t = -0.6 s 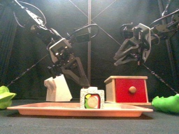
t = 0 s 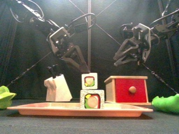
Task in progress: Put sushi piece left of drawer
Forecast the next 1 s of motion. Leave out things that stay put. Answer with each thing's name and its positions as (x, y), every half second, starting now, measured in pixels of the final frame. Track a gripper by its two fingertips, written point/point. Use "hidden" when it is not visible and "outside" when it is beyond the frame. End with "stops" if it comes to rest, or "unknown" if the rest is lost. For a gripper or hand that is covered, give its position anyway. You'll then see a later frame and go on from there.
white square sushi piece: (89, 81) (86, 85) (88, 94)
robot's left gripper: (89, 71)/(89, 68) (84, 76)/(86, 75) (86, 84)/(88, 85)

